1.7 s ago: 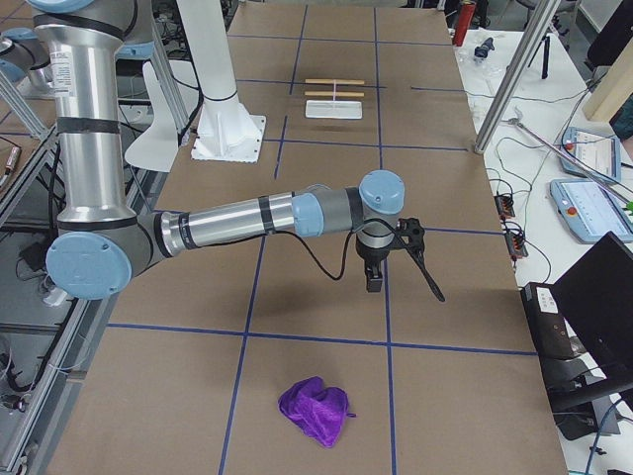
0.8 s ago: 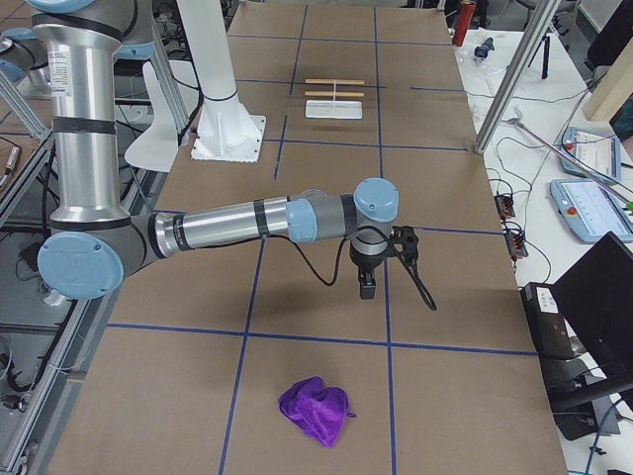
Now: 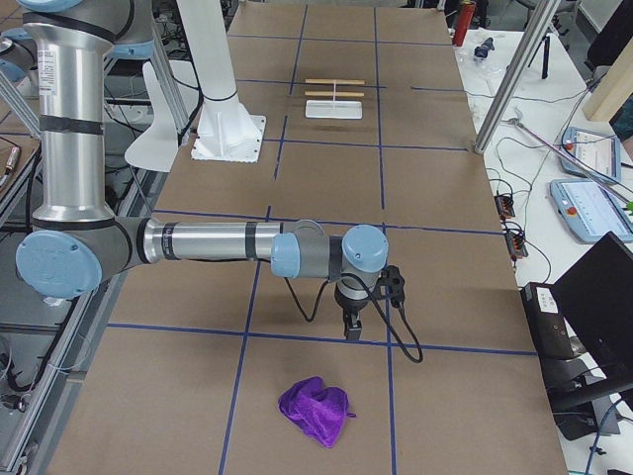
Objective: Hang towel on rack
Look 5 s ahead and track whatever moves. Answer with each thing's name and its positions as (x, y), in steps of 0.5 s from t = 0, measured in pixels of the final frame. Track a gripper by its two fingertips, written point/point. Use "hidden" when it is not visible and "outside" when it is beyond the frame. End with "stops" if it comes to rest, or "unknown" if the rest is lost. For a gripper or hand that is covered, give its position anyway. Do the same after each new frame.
purple towel: (316, 409) (316, 409) (316, 409) (316, 410) (319, 396) (327, 357) (334, 318) (336, 249) (338, 182) (340, 137) (336, 123)
robot's left gripper: outside outside outside outside outside outside outside/(365, 2) (363, 8)/(365, 14) (359, 24)/(365, 27) (353, 36)/(363, 39) (346, 45)/(362, 47)
robot's right gripper: (344, 299)/(348, 333) (324, 347)/(325, 385) (318, 380)/(314, 417) (316, 389)/(310, 422) (316, 399)/(315, 405) (338, 362)/(338, 363) (342, 301)/(342, 302) (340, 227)/(340, 228) (342, 158)/(342, 159) (343, 112)/(343, 113) (335, 91)/(335, 92)

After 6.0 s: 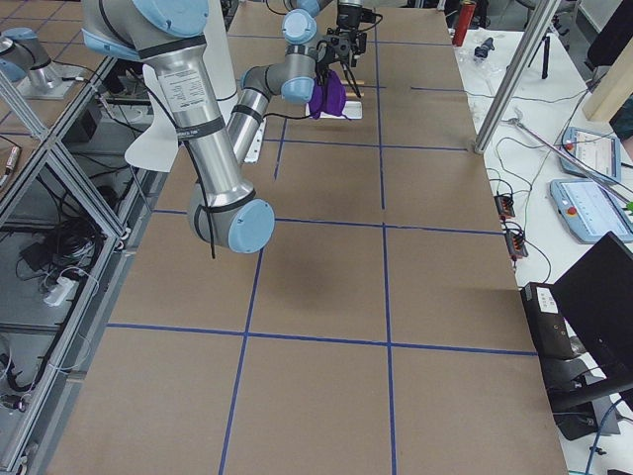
robot's left gripper: (333, 64)/(352, 68) (331, 70)/(351, 75) (330, 76)/(346, 80) (335, 80)/(338, 80) (335, 77)/(335, 78) (334, 76)/(335, 76) (336, 83)/(336, 83) (335, 83)/(336, 83) (329, 78)/(329, 79) (332, 77)/(332, 77) (334, 70)/(334, 70)
robot's right gripper: (328, 74)/(328, 75) (326, 69)/(326, 69) (325, 66)/(325, 66) (325, 65)/(325, 65) (326, 62)/(326, 68) (326, 55)/(326, 78) (332, 68)/(331, 95) (338, 78)/(336, 105) (342, 84)/(340, 111) (345, 92)/(344, 118) (346, 96)/(345, 122)

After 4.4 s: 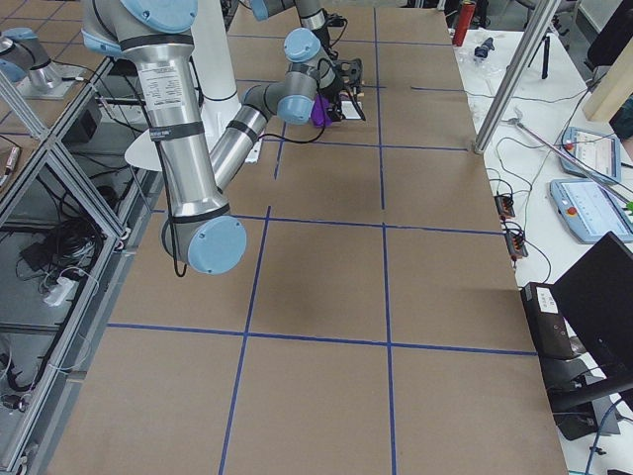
purple towel: (329, 99) (331, 94) stops
robot's left gripper: (331, 77)/(332, 77) (334, 71)/(334, 71) (336, 65)/(336, 65) (339, 62)/(340, 62) (339, 64)/(339, 64) (339, 66)/(339, 66) (338, 68)/(339, 68) (336, 69)/(339, 70) (331, 61)/(343, 69) (354, 21)/(363, 30) outside
robot's right gripper: (345, 91)/(343, 117) (346, 96)/(345, 122) (346, 96)/(345, 123) (347, 96)/(345, 123) (347, 96)/(345, 123) (347, 96)/(346, 123) (348, 96)/(346, 122) (348, 95)/(347, 122) (348, 94)/(347, 121) (357, 110)/(356, 137) (367, 147)/(371, 171)

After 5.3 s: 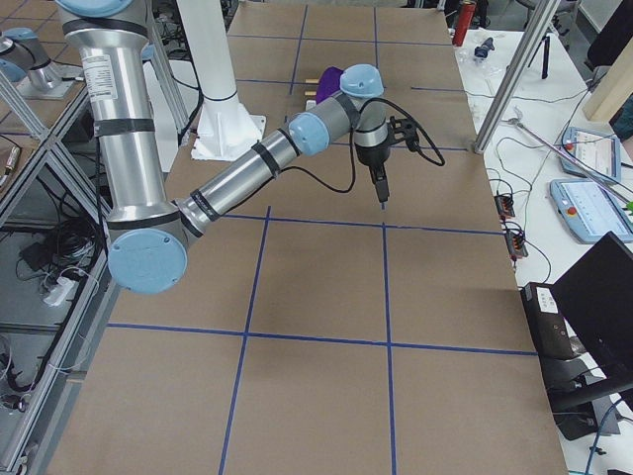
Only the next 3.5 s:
robot's right gripper: (376, 175)/(383, 199) (384, 233)/(396, 261) (373, 251)/(383, 281) (370, 252)/(380, 282) stops

